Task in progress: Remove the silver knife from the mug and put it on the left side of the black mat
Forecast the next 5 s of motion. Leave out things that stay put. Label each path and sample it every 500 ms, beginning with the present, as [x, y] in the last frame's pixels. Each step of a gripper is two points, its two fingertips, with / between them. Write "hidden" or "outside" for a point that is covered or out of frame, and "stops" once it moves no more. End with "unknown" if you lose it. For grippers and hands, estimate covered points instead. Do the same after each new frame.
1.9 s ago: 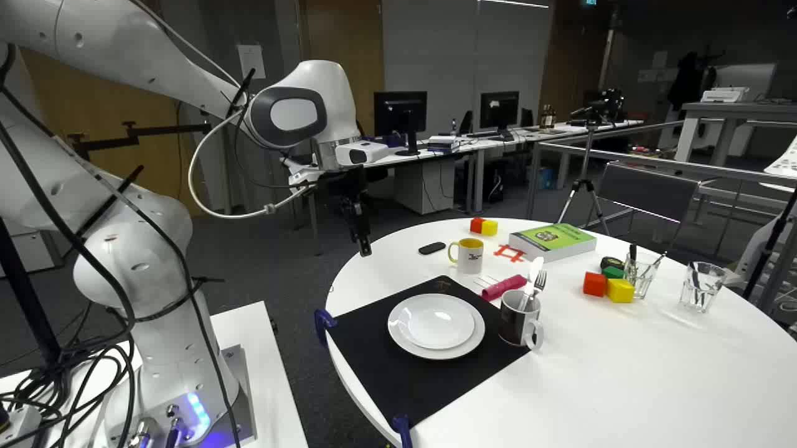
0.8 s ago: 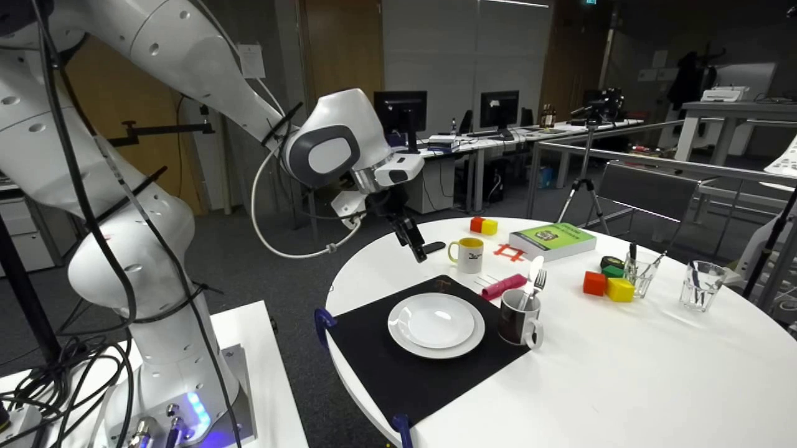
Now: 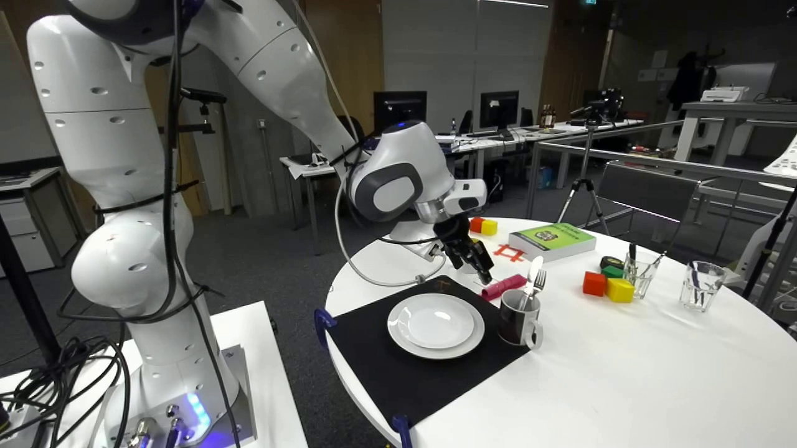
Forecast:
gripper: [488, 281]/[460, 267] [496, 281]/[469, 267] [509, 279]/[481, 266] [527, 288]/[498, 276] [527, 281]/[498, 269] [536, 289]/[508, 275] [532, 287]/[505, 271] stops

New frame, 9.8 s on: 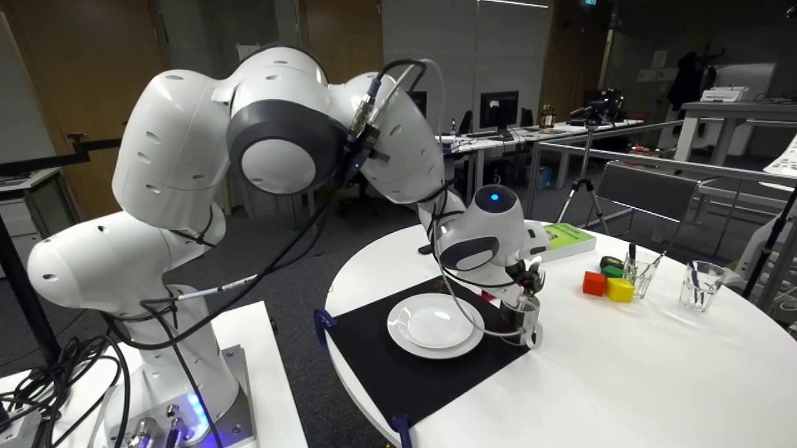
silver knife: [526, 294] [526, 294] [526, 294] [526, 294] [525, 294] [523, 294] [521, 294] [521, 293] [524, 288] [527, 271] [524, 252]
gripper: [528, 291]/[496, 276] [530, 289]/[498, 274] [531, 286]/[499, 271] [532, 287]/[500, 273] [533, 290]/[501, 276] [530, 289]/[507, 279] [522, 287]/[518, 285] [523, 286]/[522, 285] [527, 282]/[526, 281] [538, 260]/[537, 259] [535, 237]/[533, 237]

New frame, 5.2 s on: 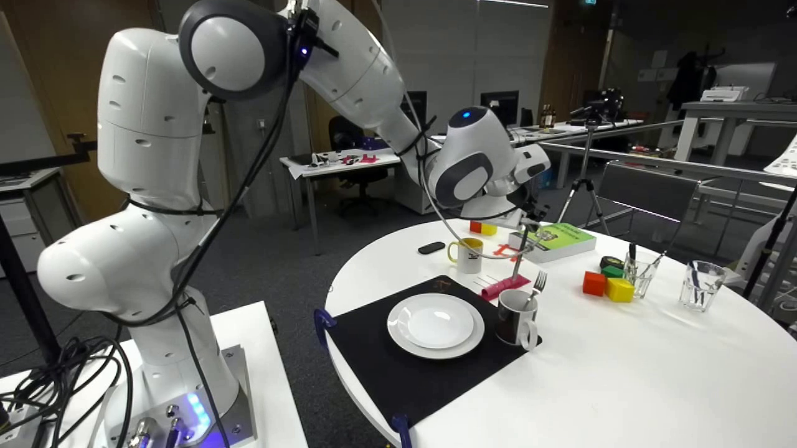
silver knife: [522, 245] [521, 242] [521, 238] [500, 239] [463, 234] [440, 241] [431, 249] [422, 257] [415, 263] [412, 265] [408, 269]
gripper: [536, 229]/[535, 229] [541, 217]/[540, 217] [541, 219]/[540, 219] [517, 225]/[516, 225] [476, 223]/[476, 222] [453, 231]/[452, 230] [450, 235]/[450, 235] [433, 249]/[432, 249] [427, 258]/[427, 258] [423, 262]/[423, 262] [422, 266]/[421, 265]

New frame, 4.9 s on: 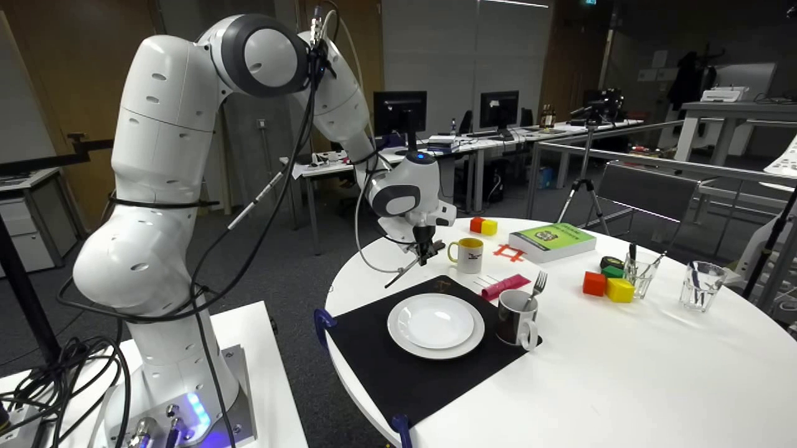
silver knife: [410, 266] [405, 275] [403, 282] [403, 289] [403, 295] stops
gripper: [424, 264]/[423, 263] [415, 274]/[415, 273] [414, 282]/[414, 281] [413, 290]/[412, 289] [412, 296]/[411, 295] [414, 296]/[414, 296] [417, 300]/[409, 290] [420, 302]/[404, 285] [420, 302]/[405, 286] [422, 299]/[406, 283] [420, 296]/[404, 279]

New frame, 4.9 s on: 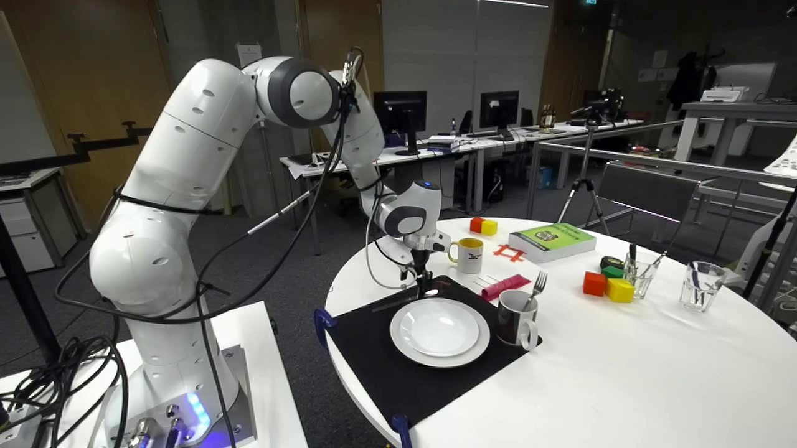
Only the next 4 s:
gripper: [420, 296]/[405, 280] [419, 296]/[403, 280] [420, 297]/[403, 281] [420, 297]/[403, 283] [419, 296]/[402, 282] [420, 295]/[403, 280] [417, 292]/[399, 277] [419, 272]/[400, 260] [424, 251]/[403, 242]

